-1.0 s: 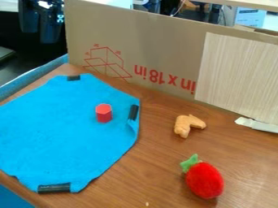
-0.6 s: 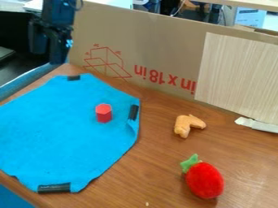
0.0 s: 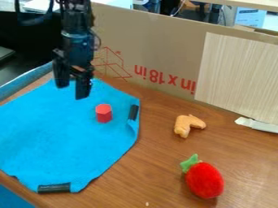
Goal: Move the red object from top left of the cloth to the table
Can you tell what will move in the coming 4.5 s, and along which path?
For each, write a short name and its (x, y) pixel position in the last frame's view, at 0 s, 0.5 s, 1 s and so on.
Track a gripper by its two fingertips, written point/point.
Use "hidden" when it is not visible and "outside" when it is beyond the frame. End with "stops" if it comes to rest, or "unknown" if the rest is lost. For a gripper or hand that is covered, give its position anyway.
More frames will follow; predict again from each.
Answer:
red hexagonal block: (104, 113) (104, 113) (104, 113) (104, 113) (104, 113) (104, 100) (115, 112) (115, 142) (112, 158) (115, 171)
black robot gripper: (62, 87)/(82, 99) (82, 98)/(101, 110) (91, 103)/(108, 116) (93, 107)/(110, 120) (96, 111)/(109, 122) (96, 99)/(110, 109) (106, 110)/(120, 122) (106, 139)/(118, 154) (102, 154)/(114, 172) (105, 166)/(118, 185)

